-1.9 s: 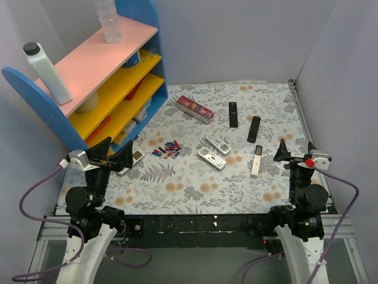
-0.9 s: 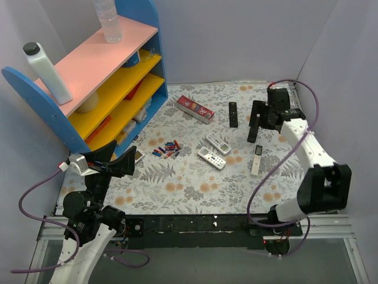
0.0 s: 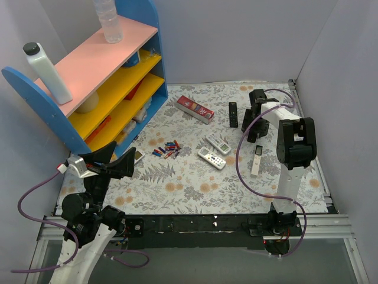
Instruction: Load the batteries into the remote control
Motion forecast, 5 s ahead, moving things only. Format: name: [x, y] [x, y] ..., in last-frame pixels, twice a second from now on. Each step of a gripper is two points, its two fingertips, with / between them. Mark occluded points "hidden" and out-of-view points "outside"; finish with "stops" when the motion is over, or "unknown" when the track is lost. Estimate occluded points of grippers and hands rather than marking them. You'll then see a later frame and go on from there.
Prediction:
plain black remote control: [254, 129] [253, 130] [244, 131] [219, 141] [207, 148] [202, 153] [197, 147] [195, 146] [195, 149] [196, 152] [198, 154]
black battery cover: hidden hidden [245, 120] [219, 128] [207, 134] [200, 139] [198, 132] [199, 131] hidden hidden [213, 151]
robot's left gripper: [115, 141]/[134, 146] [135, 139]/[152, 143] [166, 140]/[178, 143] [188, 140]/[196, 148] [197, 145]/[202, 155] [203, 149]/[206, 157] [200, 148]/[203, 153] [192, 146]/[198, 151] [188, 153]/[193, 161] [188, 154]/[192, 162] [174, 142]/[194, 155]
robot's right gripper: [247, 134]/[259, 137] [250, 136]/[257, 138] [240, 137]/[248, 139] [215, 151]/[220, 148] [206, 159]/[208, 155] [200, 165]/[202, 160] [200, 169]/[206, 158] [203, 136]/[217, 130] [194, 141]/[205, 140] [193, 150]/[195, 150] [207, 149]/[208, 149]

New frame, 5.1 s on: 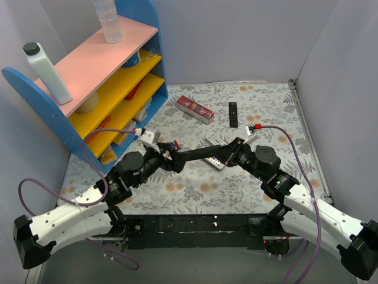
plain black remote control: [198, 154] [204, 149] [201, 146] [198, 146] [196, 151] [193, 157] [190, 162] [188, 163] [187, 162] [185, 160] [171, 145]
black battery cover: [213, 151] [218, 149] [215, 146] [213, 147] [210, 154] [206, 161] [203, 167] [200, 169] [200, 169] [199, 169] hidden
robot's left gripper: [170, 144]/[190, 152] [176, 149]/[186, 147] [188, 145]/[195, 144] [190, 143]/[193, 143] [183, 144]/[184, 144] [169, 142]/[170, 141] [182, 152]/[184, 152] [182, 153]/[184, 153] [182, 153]/[183, 153] [181, 153]/[183, 153] [166, 139]/[168, 139]
robot's right gripper: [209, 149]/[210, 149] [212, 147]/[213, 147] [211, 143]/[211, 144] [209, 144]/[208, 145] [205, 149]/[205, 150] [204, 152]/[214, 146] [196, 166]/[203, 147] [193, 174]/[198, 156] [192, 174]/[196, 160] [193, 171]/[195, 162] [196, 176]/[198, 167]

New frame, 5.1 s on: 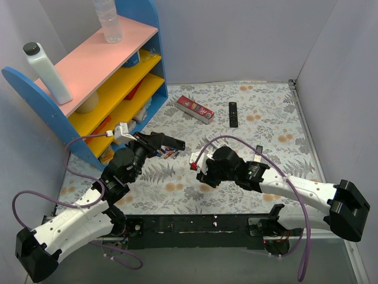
plain black remote control: [168, 141] [157, 153] [155, 164] [159, 173] [162, 181] [155, 180] stops
robot's left gripper: [160, 134]/[162, 133] [149, 145]/[151, 144] [147, 155]/[149, 154] [154, 167]/[157, 166] [157, 173]/[159, 172] [147, 171]/[149, 170] [144, 169]/[146, 167] [144, 171]/[146, 169] stops
robot's right gripper: [199, 180]/[202, 171] [203, 183]/[207, 175] [199, 185]/[208, 170] [192, 165]/[202, 151] [178, 149]/[186, 140] [174, 150]/[179, 144] [164, 150]/[169, 146] [158, 155]/[161, 151] [153, 149]/[155, 147] stops

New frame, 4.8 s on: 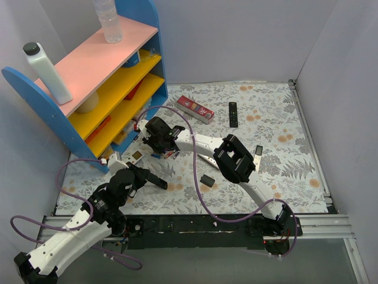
plain black remote control: [153, 179] [154, 179] [155, 180] [163, 175] [174, 167] [176, 165] [177, 165] [176, 166] [176, 167] stops
robot's left gripper: [145, 171]/[148, 170] [146, 172]/[148, 170] [148, 173]/[150, 172] [155, 167]/[157, 166] [165, 158]/[166, 158] [168, 156]/[169, 156] [168, 155]/[169, 155] [169, 156]/[169, 156] [169, 157]/[169, 157] stops
robot's right gripper: [155, 150]/[156, 148] [156, 150]/[157, 148] [160, 152]/[160, 152] [168, 146]/[168, 146] [185, 158]/[185, 158] [184, 163]/[184, 163] [183, 165]/[183, 165] [185, 167]/[185, 167] [183, 169]/[183, 169] [182, 173]/[182, 173] [181, 173]/[181, 173]

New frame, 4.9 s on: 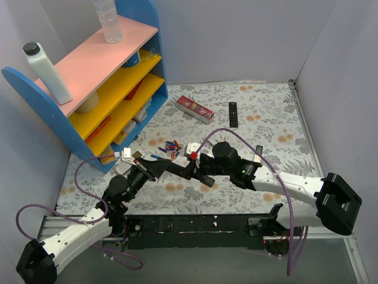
plain black remote control: [174, 169] [174, 170] [173, 169] [170, 165] [168, 164] [167, 163] [167, 163] [167, 164] [167, 168] [163, 178] [161, 176]
red and orange battery: hidden hidden [182, 174] [182, 170] hidden hidden hidden hidden hidden [172, 183] [171, 181]
robot's left gripper: [169, 159]/[170, 159] [168, 161]/[169, 161] [167, 161]/[168, 160] [164, 157]/[165, 156] [163, 157]/[164, 156] [162, 156]/[163, 155] [162, 157]/[163, 156] [162, 157]/[163, 156] [160, 160]/[162, 159] [155, 170]/[157, 169] [153, 169]/[155, 167]
robot's right gripper: [181, 173]/[181, 173] [181, 175]/[181, 175] [181, 183]/[183, 173] [185, 183]/[189, 171] [179, 180]/[183, 167] [176, 175]/[179, 165] [176, 171]/[177, 168] [176, 176]/[178, 169] [176, 176]/[187, 157] [180, 151]/[194, 140] [175, 145]/[181, 141]

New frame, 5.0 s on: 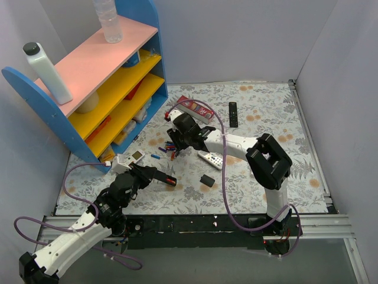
plain black remote control: [161, 176] [160, 176] [160, 176] [160, 177] [161, 176] [167, 173] [173, 170] [174, 169] stops
red and orange battery: [171, 181] [171, 182] [171, 182] [170, 182] [171, 181] [178, 178] [183, 175] [185, 174] [186, 175] stops
red and orange battery: hidden hidden hidden hidden hidden [185, 147] [189, 164] [192, 170] [191, 173] [189, 173] [188, 173]
robot's left gripper: [153, 169]/[155, 167] [153, 169]/[155, 168] [153, 169]/[155, 168] [153, 169]/[155, 168] [153, 169]/[154, 168] [158, 166]/[159, 165] [164, 161]/[165, 161] [166, 160]/[167, 159] [168, 161]/[169, 160] stops
robot's right gripper: [175, 145]/[181, 141] [174, 147]/[179, 143] [174, 146]/[178, 142] [178, 146]/[180, 144] [182, 145]/[182, 144] [189, 147]/[189, 147] [193, 166]/[193, 165] [196, 173]/[196, 172] [196, 175]/[196, 174] [194, 175]/[194, 174] [192, 175]/[193, 174]

